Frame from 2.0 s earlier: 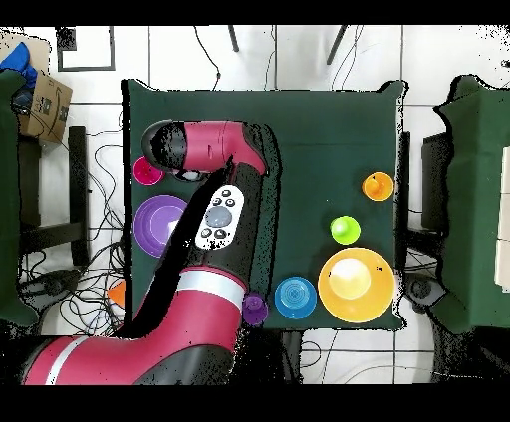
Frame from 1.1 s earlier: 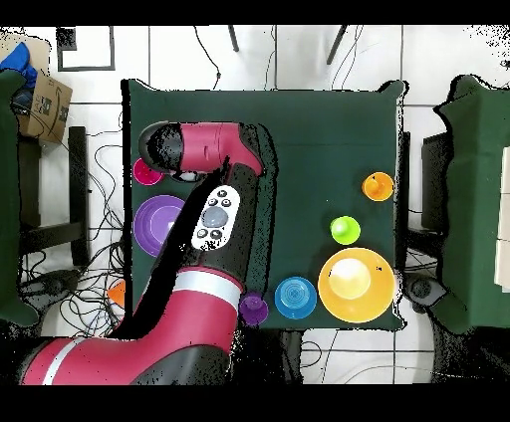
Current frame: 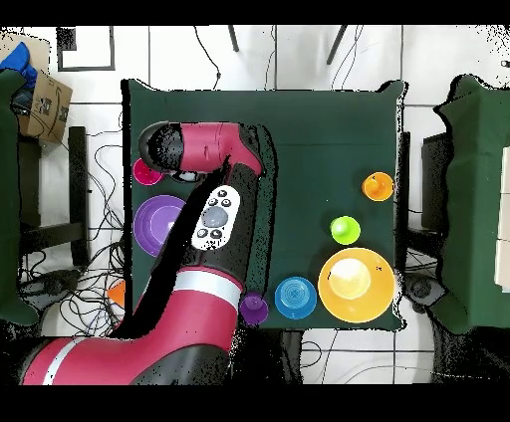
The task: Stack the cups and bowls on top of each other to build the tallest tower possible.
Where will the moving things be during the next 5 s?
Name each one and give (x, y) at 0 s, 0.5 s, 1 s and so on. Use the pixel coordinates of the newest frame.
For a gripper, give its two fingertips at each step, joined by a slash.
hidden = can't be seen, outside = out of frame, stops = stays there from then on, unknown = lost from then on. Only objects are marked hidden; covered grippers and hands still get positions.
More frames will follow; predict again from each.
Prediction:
gripper: (216, 154)/(230, 160) (216, 154)/(230, 160) (220, 157)/(226, 159) (223, 160)/(223, 160) (224, 162)/(224, 162) (224, 165)/(224, 165) (223, 173)/(223, 173) (223, 181)/(223, 181) (224, 183)/(224, 183) (224, 180)/(224, 180) (229, 177)/(229, 177)

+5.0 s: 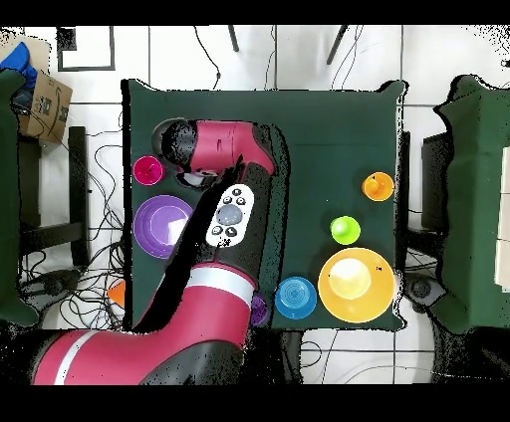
gripper: (229, 177)/(229, 177) (230, 176)/(230, 176) (228, 170)/(228, 170) (224, 166)/(224, 166) (223, 171)/(223, 171) (223, 170)/(223, 170) (226, 167)/(226, 167) (229, 165)/(229, 165) (229, 165)/(229, 165) (229, 164)/(229, 164) (228, 158)/(228, 158)

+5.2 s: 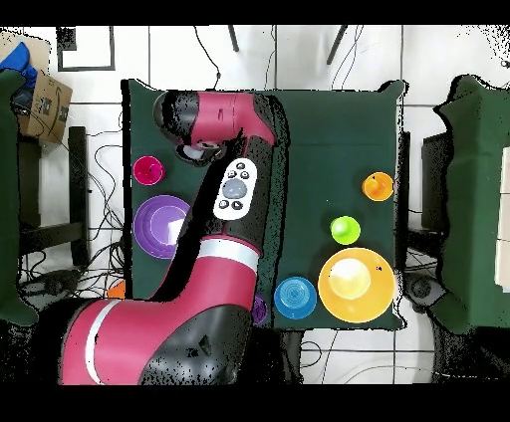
gripper: (228, 155)/(228, 155) (229, 152)/(229, 152) (229, 152)/(229, 152) (230, 158)/(230, 158) (232, 165)/(232, 165) (234, 161)/(234, 161) (231, 159)/(236, 161) (225, 156)/(239, 163) (223, 155)/(237, 162) (212, 155)/(227, 163) (175, 151)/(192, 160)

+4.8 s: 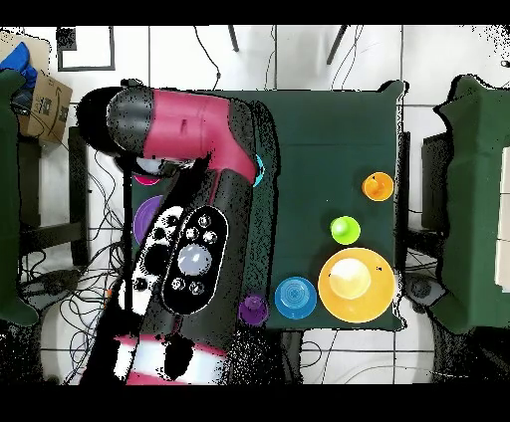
gripper: (191, 154)/(207, 162) (171, 144)/(189, 154) (185, 150)/(201, 160) (182, 169)/(197, 178) (187, 182)/(201, 191) (196, 189)/(210, 199) (196, 193)/(210, 203) (199, 198)/(212, 207) (200, 203)/(213, 212) (200, 203)/(213, 212) (200, 207)/(214, 216)

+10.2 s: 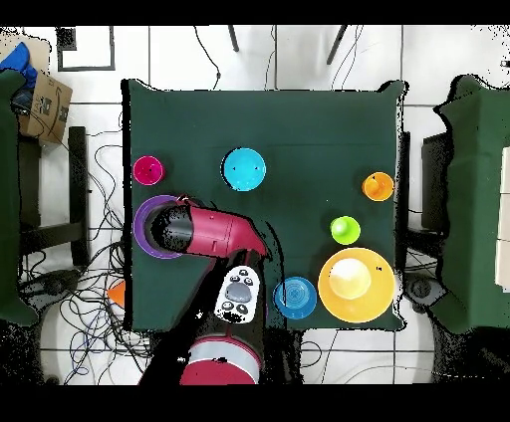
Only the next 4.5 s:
purple bowl: (166, 227) (166, 227) (166, 227) (166, 227) (166, 227) (166, 227) (166, 227) (170, 223) (175, 215) (179, 210)
gripper: (201, 203)/(214, 211) (201, 204)/(215, 212) (192, 213)/(206, 220) (184, 221)/(197, 226) (187, 222)/(201, 227) (191, 222)/(204, 227) (192, 217)/(206, 223) (202, 211)/(215, 217) (207, 217)/(220, 223) (205, 224)/(218, 230)

